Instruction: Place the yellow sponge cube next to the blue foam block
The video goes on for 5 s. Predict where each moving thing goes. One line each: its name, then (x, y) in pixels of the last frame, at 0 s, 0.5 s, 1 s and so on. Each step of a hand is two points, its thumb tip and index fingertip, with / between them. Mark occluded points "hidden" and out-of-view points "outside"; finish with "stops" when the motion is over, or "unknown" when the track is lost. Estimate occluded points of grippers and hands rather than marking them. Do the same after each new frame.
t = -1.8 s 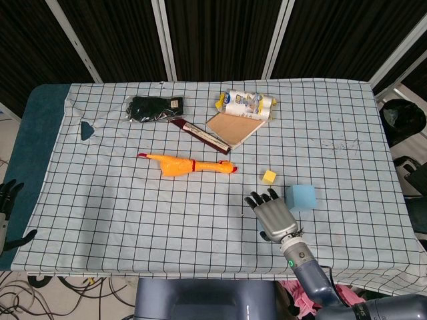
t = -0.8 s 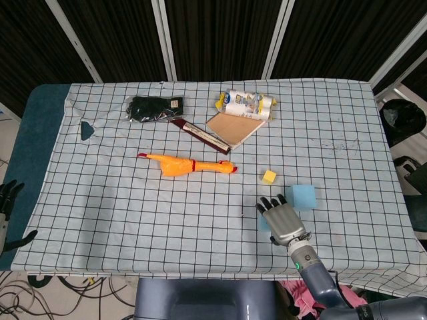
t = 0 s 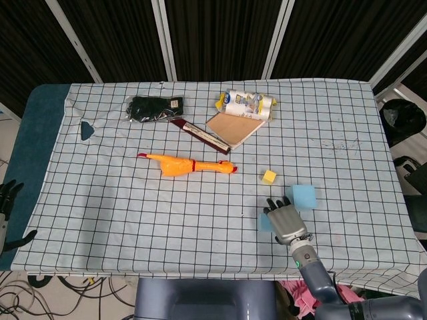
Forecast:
small blue foam block: (266, 222) (267, 223) (257, 213) (259, 200) (269, 193) (275, 194) (280, 195) stops
right robot hand: (276, 237)/(265, 210) (274, 233)/(265, 209) (264, 223)/(255, 199) (264, 210)/(255, 186) (273, 203)/(264, 179) (280, 203)/(271, 179) (285, 204)/(276, 180) stops

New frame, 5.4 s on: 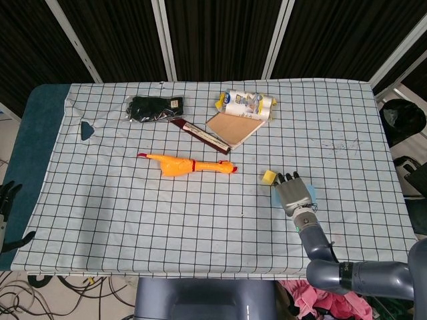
yellow sponge cube: (269, 177) (269, 177) hidden (269, 177) (269, 177) (269, 177) (269, 177) (269, 177) (259, 178) (255, 188) (257, 196)
right robot hand: (284, 208)/(274, 183) (280, 209)/(268, 175) (267, 195)/(262, 164) (263, 188)/(264, 159) (265, 185)/(268, 157) (268, 184)/(272, 159) (267, 183)/(272, 161) (266, 182)/(272, 164) (257, 184)/(261, 166) (254, 194)/(255, 176) (257, 201)/(255, 183)

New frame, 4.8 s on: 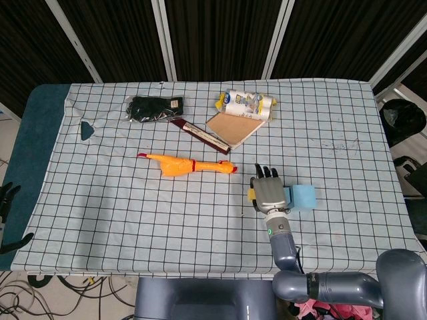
yellow sponge cube: (254, 195) (262, 197) (264, 194) (266, 194) (269, 194) (271, 195) (272, 196) (272, 196) hidden hidden (275, 196)
right robot hand: (254, 201)/(252, 183) (262, 203)/(260, 185) (264, 200)/(262, 182) (266, 199)/(264, 182) (270, 199)/(268, 182) (272, 201)/(270, 183) (272, 202)/(270, 183) (271, 205)/(267, 183) (268, 209)/(263, 186) (268, 211)/(264, 189) (272, 212)/(268, 191)

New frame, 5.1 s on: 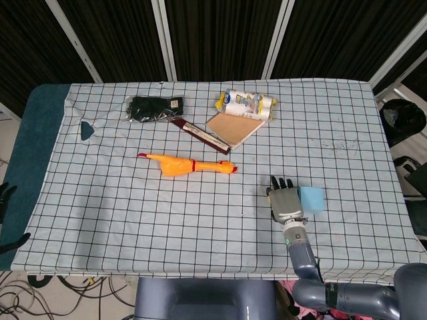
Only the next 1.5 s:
right robot hand: (272, 212)/(268, 191) (270, 215)/(262, 185) (284, 200)/(278, 163) (344, 237)/(343, 197)

